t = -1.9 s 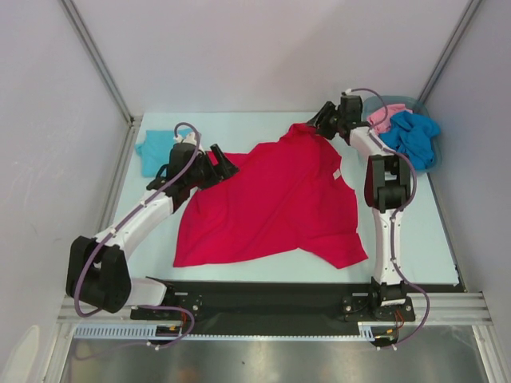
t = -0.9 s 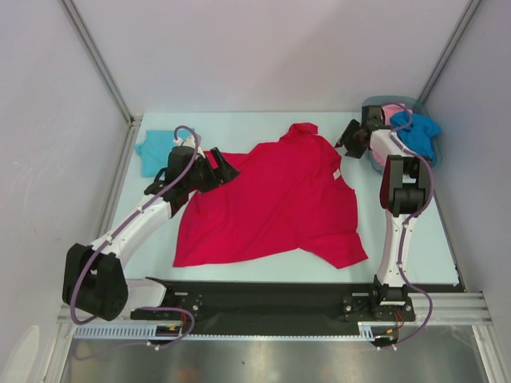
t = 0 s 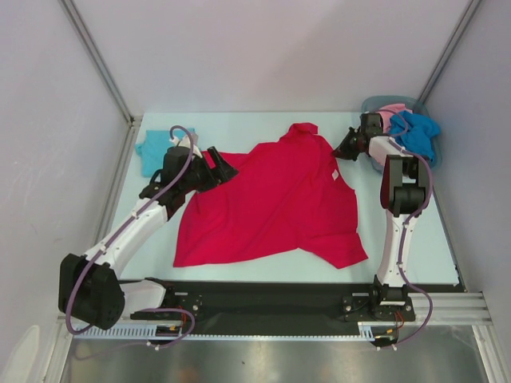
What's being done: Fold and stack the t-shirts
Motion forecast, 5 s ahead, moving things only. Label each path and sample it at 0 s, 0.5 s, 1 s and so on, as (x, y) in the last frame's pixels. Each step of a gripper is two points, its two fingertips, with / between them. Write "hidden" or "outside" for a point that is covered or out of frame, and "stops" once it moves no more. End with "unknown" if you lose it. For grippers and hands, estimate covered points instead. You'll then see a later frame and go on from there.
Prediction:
red t-shirt: (276, 203) (277, 202) (287, 194) (292, 192) (293, 191) (293, 191) (293, 191) (293, 191) (293, 191) (292, 191) (289, 191)
robot's left gripper: (218, 180)/(237, 171) (218, 179)/(236, 170) (218, 179)/(236, 171) (218, 179)/(236, 170) (217, 175)/(236, 164) (216, 165)/(235, 155) (213, 160)/(233, 152) (204, 157)/(224, 149) (216, 159)/(235, 152) (222, 159)/(237, 155) (213, 157)/(213, 157)
robot's right gripper: (333, 155)/(333, 155) (341, 155)/(341, 155) (364, 142)/(364, 142) (368, 141)/(376, 147) (346, 133)/(355, 139) (338, 139)/(348, 144) (338, 147)/(348, 152) (338, 152)/(349, 157) stops

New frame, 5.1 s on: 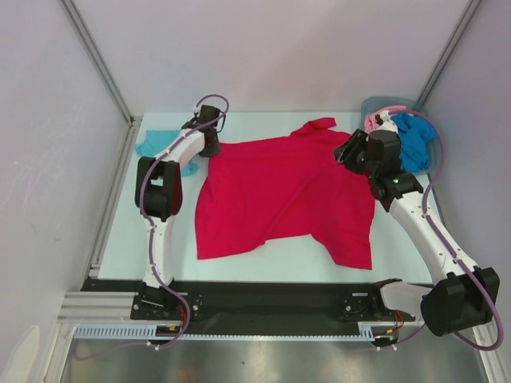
robot's left gripper: (211, 156)/(211, 156) (199, 156)/(220, 157) (205, 172)/(227, 171) (216, 152)/(241, 150) (216, 219)/(239, 213) (218, 229)/(241, 221) (218, 255)/(241, 246) (216, 254)/(240, 245) (223, 239)/(249, 233) (223, 227)/(248, 221) (229, 211)/(254, 204)
robot's right gripper: (336, 151)/(345, 155) (334, 154)/(343, 158) (333, 156)/(342, 161) (340, 167)/(349, 172) (352, 198)/(360, 205) (358, 218)/(365, 225) (351, 235)/(358, 244) (349, 234)/(357, 243) (365, 221)/(374, 231) (371, 229)/(379, 239) (364, 229)/(371, 239)

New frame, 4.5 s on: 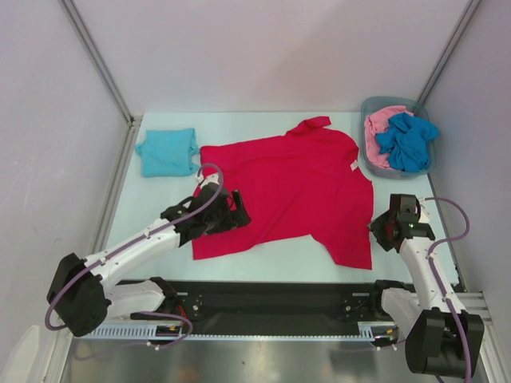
red t-shirt: (285, 191) (285, 191) (285, 191) (285, 191) (285, 191) (285, 191) (287, 190) (289, 188) (294, 182) stops
robot's left gripper: (224, 226)/(249, 219) (229, 210)/(253, 203) (227, 220)/(252, 213) (245, 179)/(269, 171) (241, 189)/(265, 183) (238, 188)/(262, 182) (236, 190)/(260, 184) (237, 191)/(260, 186) (236, 192)/(260, 187) (234, 196)/(258, 191) (229, 170)/(252, 163)
robot's right gripper: (371, 229)/(379, 239) (364, 229)/(371, 239) (360, 226)/(366, 236) (318, 150)/(326, 157) (304, 127)/(311, 134) (304, 123)/(311, 129) (325, 124)/(325, 124) (329, 118)/(329, 118) (343, 103)/(345, 105) (331, 104)/(338, 114) (326, 107)/(334, 117)

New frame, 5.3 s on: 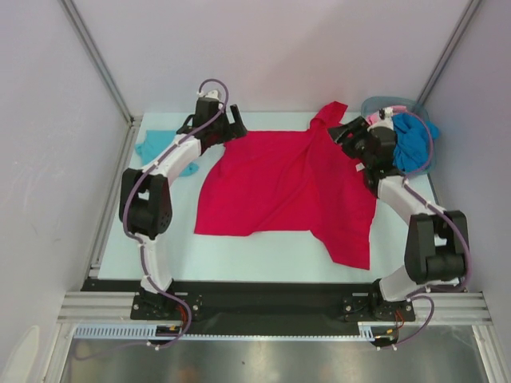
robot's left gripper: (223, 138)/(245, 132) (208, 158)/(228, 149) (221, 152)/(237, 144) (219, 150)/(232, 144) (222, 138)/(229, 134) (221, 145)/(229, 140) (223, 145)/(229, 142) (228, 146)/(230, 145) (227, 146)/(227, 146) (220, 146)/(220, 146) (217, 146)/(217, 146)
robot's right gripper: (330, 129)/(339, 137) (340, 149)/(349, 155) (342, 155)/(351, 162) (344, 161)/(353, 166) (343, 171)/(352, 176) (343, 171)/(352, 177) (346, 167)/(355, 172) (348, 166)/(356, 171) (347, 168)/(355, 172) (344, 171)/(352, 175) (343, 172)/(350, 176)

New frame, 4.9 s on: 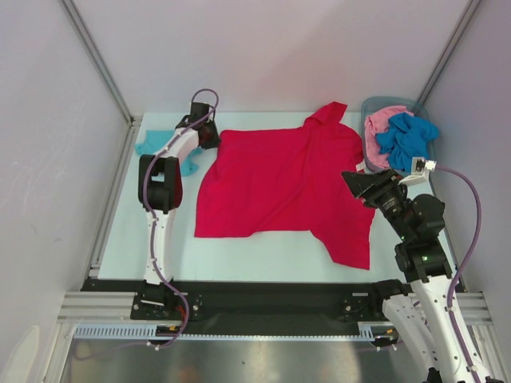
robot's left gripper: (218, 146)/(218, 146) (211, 147)/(215, 146) (210, 147)/(214, 146) (212, 146)/(214, 145) (212, 147)/(214, 146) (213, 147)/(213, 147) (207, 147)/(207, 147) (201, 124)/(201, 124) (192, 116)/(200, 114) (188, 129)/(211, 123) (220, 184)/(245, 180)
robot's right gripper: (343, 171)/(351, 176) (342, 172)/(350, 176) (342, 172)/(349, 176) (343, 171)/(350, 175) (346, 168)/(352, 171) (350, 164)/(356, 167) (350, 165)/(356, 167) (350, 167)/(356, 170) (350, 169)/(355, 171) (345, 166)/(352, 170) (354, 189)/(362, 200)

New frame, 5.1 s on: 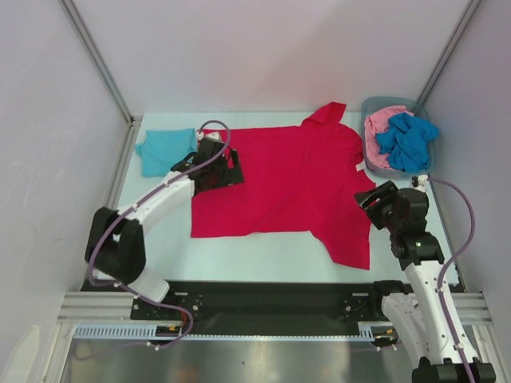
robot's left gripper: (216, 184)/(242, 179) (216, 230)/(241, 224) (208, 239)/(232, 231) (201, 245)/(224, 235) (207, 247)/(227, 236) (212, 246)/(230, 235) (213, 245)/(230, 234) (218, 239)/(236, 230) (220, 237)/(238, 228) stops
robot's right gripper: (357, 195)/(366, 207) (346, 231)/(356, 242) (351, 243)/(361, 255) (363, 243)/(371, 257) (362, 242)/(370, 256) (357, 248)/(364, 259) (355, 250)/(363, 262) (358, 246)/(367, 258) (366, 242)/(375, 254) (365, 248)/(374, 260) (363, 248)/(371, 260)

